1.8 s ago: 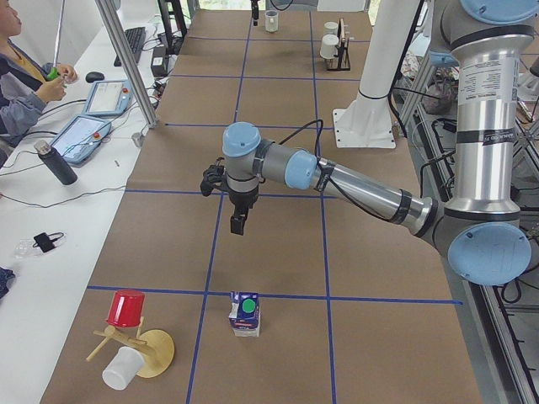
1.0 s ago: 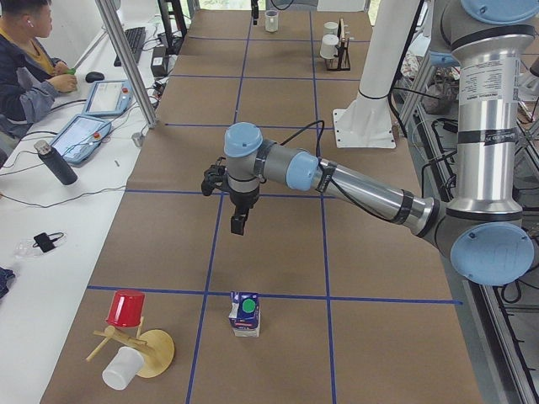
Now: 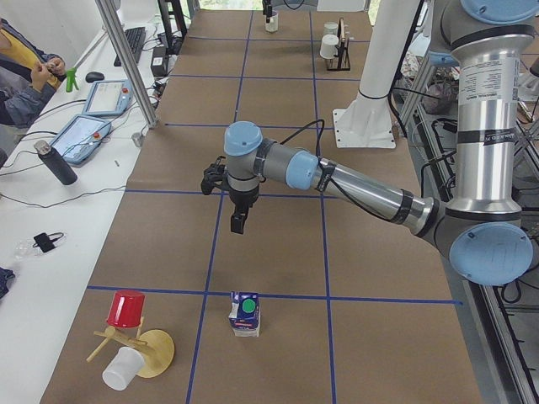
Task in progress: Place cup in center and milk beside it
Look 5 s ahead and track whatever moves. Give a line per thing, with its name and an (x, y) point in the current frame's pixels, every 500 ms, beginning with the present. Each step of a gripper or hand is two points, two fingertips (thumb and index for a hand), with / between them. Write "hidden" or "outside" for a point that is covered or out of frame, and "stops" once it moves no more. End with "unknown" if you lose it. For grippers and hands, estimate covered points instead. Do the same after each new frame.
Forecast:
white cup: (271, 21) (271, 21) (271, 21) (271, 21) (271, 21) (270, 21) (263, 20) (253, 26) (234, 50) (234, 73) (235, 88)
human hand on the left: (43, 66)/(40, 63) (47, 69)/(47, 68) (50, 72)/(53, 74) (52, 73)/(57, 76) (53, 72)/(58, 75) (53, 71)/(58, 74) (51, 70)/(56, 73) (51, 70)/(56, 73) (55, 73)/(60, 77) stops
human hand on the right: (52, 61)/(49, 66) (53, 64)/(52, 69) (54, 66)/(56, 72) (55, 68)/(59, 74) stops
robot's right gripper: (267, 25)/(264, 18) (269, 19)/(265, 13) (268, 15)/(265, 8) (269, 14)/(268, 7) (273, 17)/(273, 10) (273, 18)/(273, 13) (267, 15)/(267, 14) (249, 19)/(249, 19) (231, 41)/(230, 40) (232, 69)/(232, 69) (230, 94)/(230, 93)

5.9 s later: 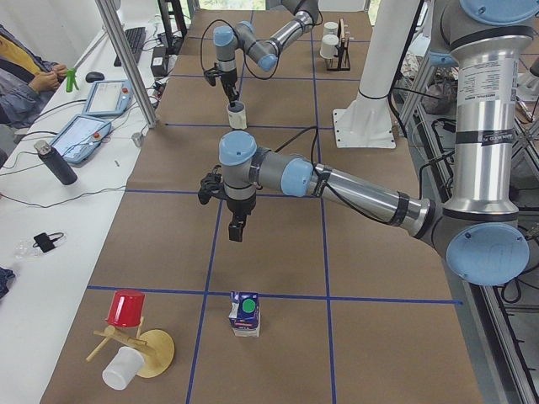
robot's left gripper: (238, 240)/(247, 215) (238, 240)/(247, 215) (238, 241)/(247, 216) (236, 258)/(246, 231) (234, 296)/(241, 265) (237, 312)/(240, 278) (231, 324)/(231, 290) (233, 320)/(232, 286) (235, 319)/(233, 286) (236, 319)/(235, 287) (233, 322)/(232, 289)
robot's right gripper: (232, 107)/(232, 107) (234, 109)/(233, 108) (234, 107)/(229, 102) (228, 79)/(222, 71) (233, 63)/(228, 57) (235, 62)/(231, 55) (238, 57)/(234, 50) (247, 27)/(245, 20) (256, 11)/(255, 3) stops

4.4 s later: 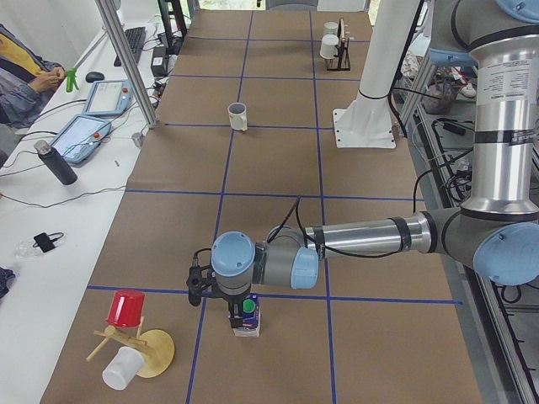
blue and white milk carton: (245, 314) (244, 315) (244, 316) (241, 312) (238, 307) (235, 303) stops
robot's left gripper: (236, 318)/(235, 285) (234, 322)/(233, 290) (231, 323)/(231, 290) (229, 320)/(229, 294) (229, 299)/(229, 285) (231, 278)/(231, 277) (231, 294)/(230, 271) (229, 307)/(225, 275) stops

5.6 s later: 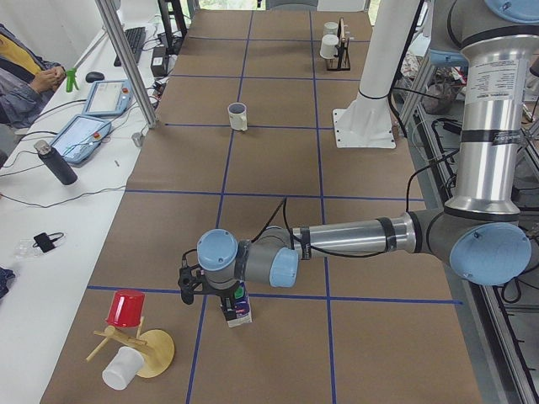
blue and white milk carton: (236, 303) (236, 303) (228, 290) (221, 266) (221, 197) (221, 142) (221, 133) (221, 125) stops
human hand on the left: (51, 71)/(56, 74) (51, 71)/(56, 74) (51, 71)/(56, 74) (50, 73)/(56, 76) (46, 84)/(51, 89) (43, 98)/(50, 102) (49, 117)/(57, 119) (54, 136)/(64, 135) (54, 137)/(64, 136) (42, 102)/(49, 104) (38, 83)/(44, 87)
robot's left gripper: (230, 312)/(225, 282) (230, 312)/(226, 284) (222, 297)/(220, 278) (205, 243)/(207, 225) (203, 165)/(207, 152) (218, 125)/(220, 115) (220, 115)/(221, 105) (216, 116)/(218, 107) (215, 115)/(217, 106) (215, 114)/(218, 102) (207, 104)/(211, 89)

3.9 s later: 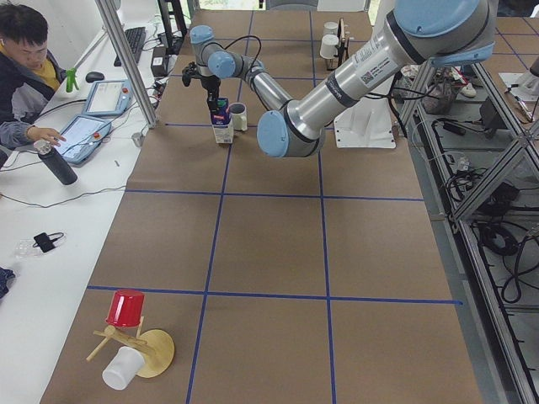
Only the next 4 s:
human hand on the left: (56, 141)/(66, 140) (44, 106)/(51, 108) (37, 83)/(43, 87) (42, 83)/(48, 87) (48, 83)/(54, 87) (58, 86)/(65, 88) (72, 91)/(81, 90) (87, 96)/(98, 93) (96, 100)/(108, 95)
human hand on the right: outside outside outside outside (52, 75)/(58, 83) (53, 74)/(59, 82) (56, 71)/(60, 79) (58, 68)/(62, 76) (60, 67)/(63, 75)
robot's left gripper: (215, 115)/(217, 106) (215, 115)/(218, 103) (208, 104)/(212, 89) (205, 123)/(210, 106) (208, 168)/(217, 150) (225, 231)/(235, 209) (236, 250)/(244, 224) (235, 250)/(239, 223) (236, 250)/(240, 224)

